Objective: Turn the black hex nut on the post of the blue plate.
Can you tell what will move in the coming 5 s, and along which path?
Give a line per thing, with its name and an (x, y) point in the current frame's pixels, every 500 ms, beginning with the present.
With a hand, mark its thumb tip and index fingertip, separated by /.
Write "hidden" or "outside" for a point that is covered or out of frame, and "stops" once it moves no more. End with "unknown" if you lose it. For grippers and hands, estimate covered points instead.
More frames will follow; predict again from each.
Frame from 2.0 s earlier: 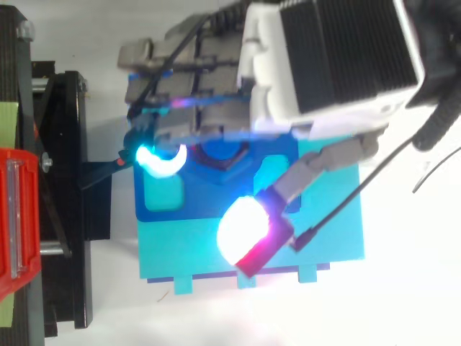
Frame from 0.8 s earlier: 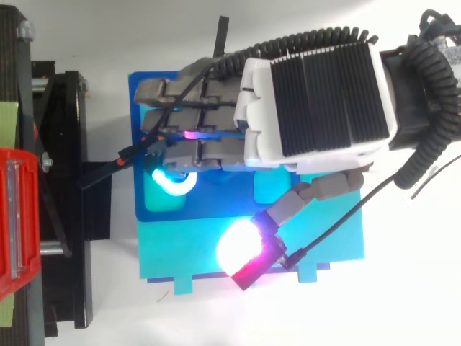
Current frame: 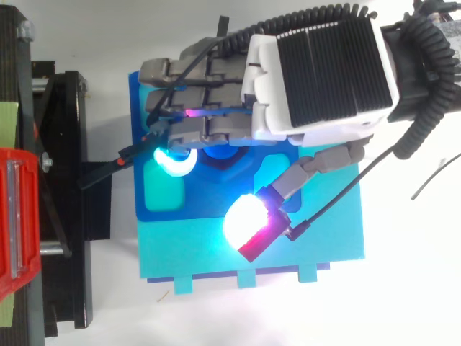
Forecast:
five-fingered robot hand: (241, 226)/(176, 164) (240, 221)/(175, 158) (249, 200)/(179, 140) (260, 175)/(188, 119) (275, 144)/(205, 91) (255, 197)/(179, 133) (238, 238)/(159, 167) (238, 235)/(163, 167) (238, 233)/(167, 167) (239, 229)/(171, 165) (243, 218)/(174, 156)

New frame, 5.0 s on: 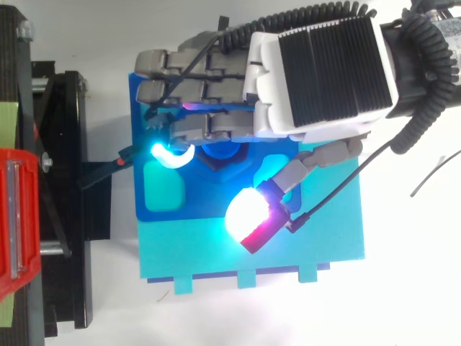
five-fingered robot hand: (243, 218)/(174, 156) (248, 205)/(176, 144) (253, 191)/(179, 132) (253, 190)/(176, 130) (246, 206)/(164, 150) (246, 211)/(158, 170) (249, 202)/(164, 166) (248, 196)/(168, 157) (245, 193)/(171, 152) (244, 190)/(173, 149) (243, 188)/(174, 148)

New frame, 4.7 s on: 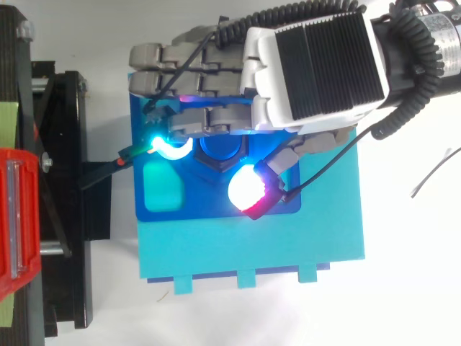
five-fingered robot hand: (243, 189)/(174, 149) (243, 188)/(174, 148) (243, 187)/(174, 148) (243, 187)/(174, 148) (243, 187)/(174, 148) (247, 199)/(169, 152) (246, 210)/(157, 156) (252, 212)/(153, 150) (298, 201)/(196, 127) (380, 187)/(277, 104) (435, 158)/(358, 90)

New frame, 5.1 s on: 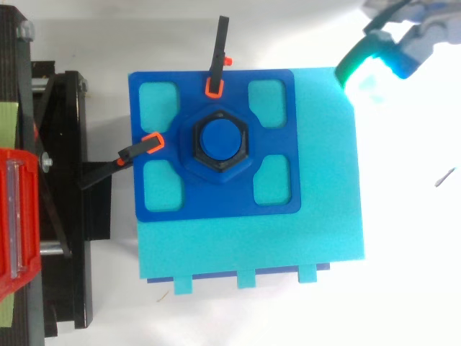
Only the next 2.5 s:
five-fingered robot hand: (445, 151)/(375, 88) (455, 164)/(389, 95) (460, 169)/(395, 97) stops

